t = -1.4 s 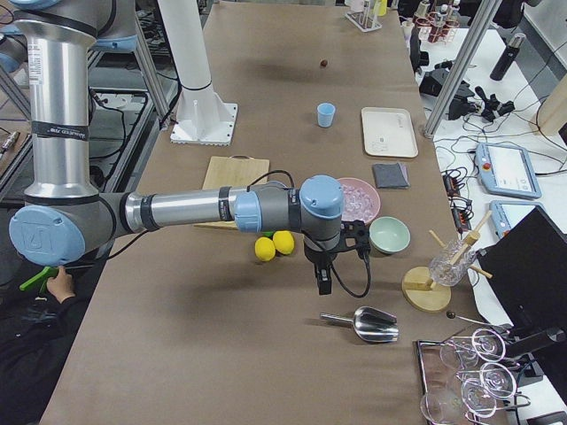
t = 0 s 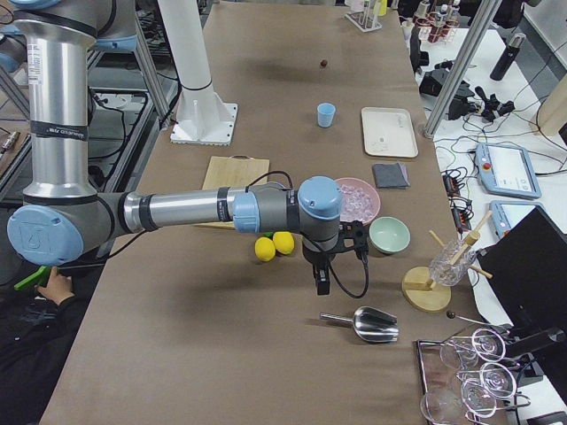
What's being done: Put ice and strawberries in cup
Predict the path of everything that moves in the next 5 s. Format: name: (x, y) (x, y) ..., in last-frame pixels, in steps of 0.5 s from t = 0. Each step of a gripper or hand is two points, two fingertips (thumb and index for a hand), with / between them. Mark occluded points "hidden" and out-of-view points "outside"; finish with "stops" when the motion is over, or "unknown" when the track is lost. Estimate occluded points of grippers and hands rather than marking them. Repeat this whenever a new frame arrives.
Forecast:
robot's right gripper: (317, 259)/(322, 290) (316, 259)/(321, 290) (316, 260)/(321, 291) (317, 260)/(321, 291) (317, 260)/(321, 291) (333, 240)/(338, 270) (345, 189)/(352, 213) (343, 181)/(353, 201) (348, 187)/(359, 207) (343, 192)/(354, 211) (346, 193)/(357, 211)

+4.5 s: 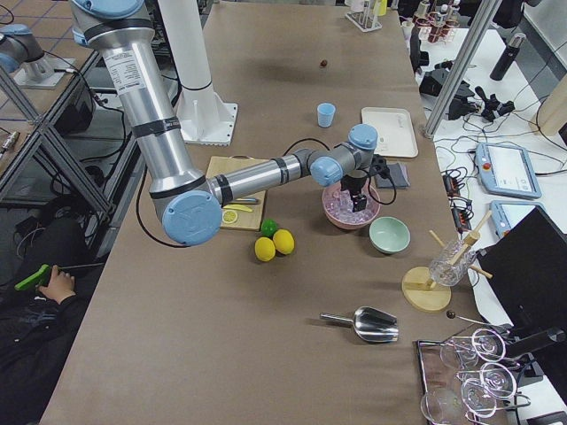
robot's right gripper: (344, 191)/(355, 210) (346, 192)/(357, 211) (344, 195)/(355, 214) (345, 199)/(352, 212) (350, 196)/(356, 206) (354, 170)/(360, 180) (347, 119)/(348, 129) (330, 98)/(329, 107) (328, 92)/(327, 100) (331, 95)/(330, 102) (327, 99)/(326, 107)

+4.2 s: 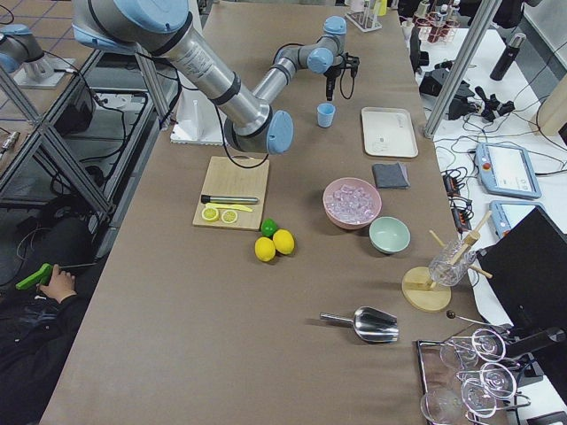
robot's right gripper: (330, 93)/(329, 100) (330, 97)/(329, 105) (327, 94)/(324, 107) (339, 100)/(338, 117) (351, 142)/(358, 161) (348, 178)/(357, 197) (347, 188)/(355, 206) (345, 196)/(353, 211) (346, 196)/(354, 211) stops

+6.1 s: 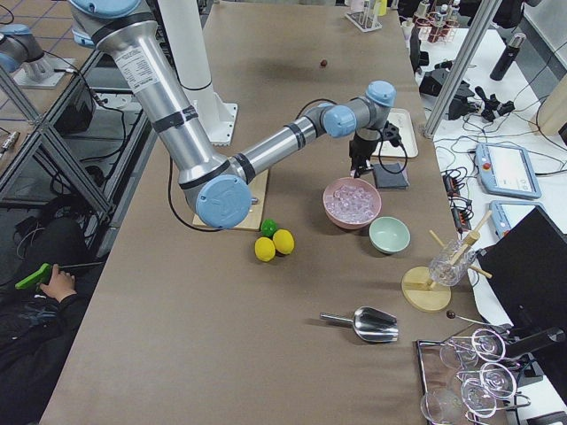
clear ice cube: (354, 175) (343, 145) (331, 115) (325, 99) hidden hidden hidden hidden hidden hidden hidden
human hand: (40, 286)/(55, 265) (40, 286)/(55, 265) (40, 285)/(56, 265) (40, 285)/(56, 265) (40, 285)/(55, 265) (40, 285)/(55, 265) (40, 285)/(55, 265) (40, 286)/(55, 265) (41, 283)/(59, 265) (45, 276)/(68, 267) (45, 272)/(74, 267)
robot's left gripper: outside outside outside outside outside outside outside/(330, 6) (323, 33)/(319, 39) (325, 50)/(321, 57) (327, 55)/(323, 62) (328, 57)/(324, 64)
robot's right gripper: (352, 170)/(355, 176) (330, 111)/(330, 116) (324, 93)/(323, 98) (327, 97)/(326, 102) (326, 100)/(323, 110) (328, 97)/(324, 112) (327, 116)/(327, 134) (330, 136)/(332, 154) (330, 140)/(333, 158) stops

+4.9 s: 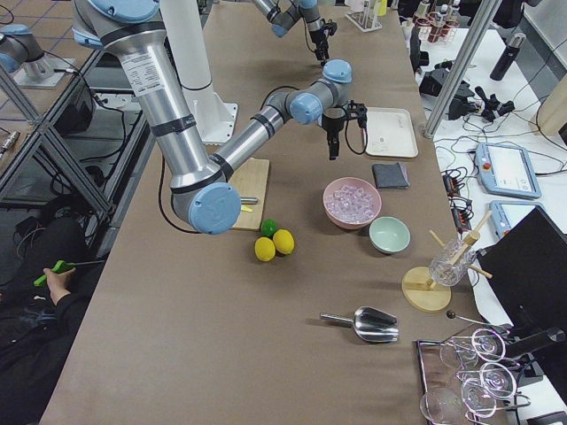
robot's left gripper: (328, 57)/(325, 64) (328, 60)/(325, 64) (337, 52)/(335, 55) (334, 60)/(334, 62) (318, 89)/(318, 91) (329, 94)/(329, 96) (332, 101)/(332, 103) (331, 93)/(332, 99) (341, 58)/(337, 67) (353, 22)/(349, 33) outside
robot's right gripper: (330, 141)/(332, 159) (330, 141)/(332, 159) (331, 138)/(333, 156) (330, 137)/(333, 156) (330, 138)/(333, 156) (330, 138)/(333, 156) (329, 138)/(332, 156) (329, 136)/(332, 154) (336, 148)/(340, 168) (346, 214)/(356, 238) (328, 269)/(334, 300)

